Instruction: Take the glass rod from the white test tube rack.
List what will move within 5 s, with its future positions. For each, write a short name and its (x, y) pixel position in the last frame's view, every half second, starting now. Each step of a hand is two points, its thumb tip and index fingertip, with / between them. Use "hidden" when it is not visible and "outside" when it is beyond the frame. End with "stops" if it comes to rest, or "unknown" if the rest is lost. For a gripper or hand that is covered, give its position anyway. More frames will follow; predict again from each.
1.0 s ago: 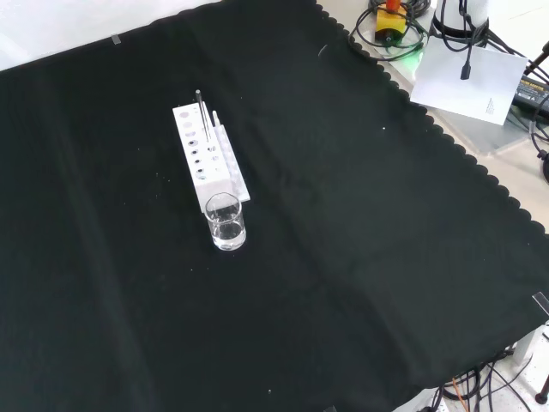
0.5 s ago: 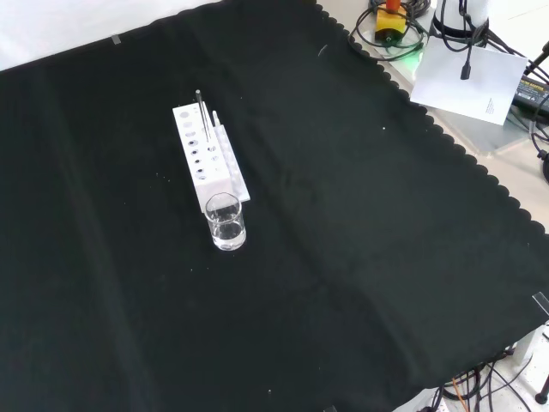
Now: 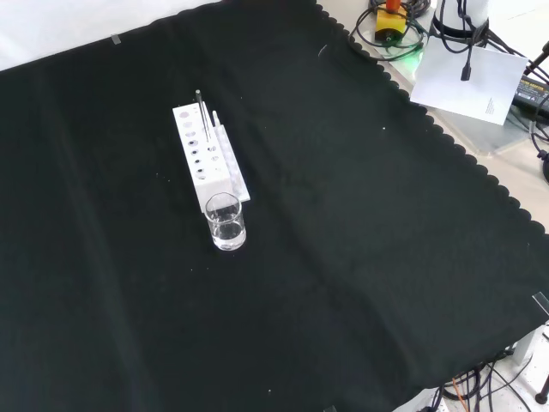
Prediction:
white robot hand: outside outside outside (232, 9)/(153, 0) (222, 26)/(147, 9) (215, 39)/(141, 27) (208, 62)/(136, 55) (214, 72)/(146, 68) (214, 82)/(148, 77) (213, 90)/(149, 87) (216, 98)/(162, 100)

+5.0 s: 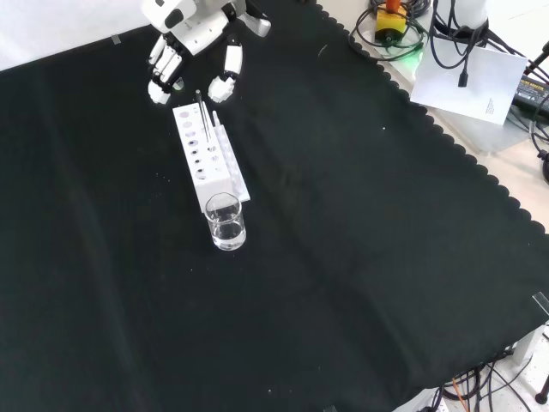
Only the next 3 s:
glass rod: (205, 128) (205, 128) (205, 128) (203, 128) (203, 128) (196, 105) (199, 86)
white robot hand: (216, 98)/(162, 100) (215, 102)/(172, 106) (211, 105)/(183, 111) (205, 106)/(188, 111) (201, 105)/(190, 111) (204, 73)/(192, 78) (212, 45)/(199, 50)

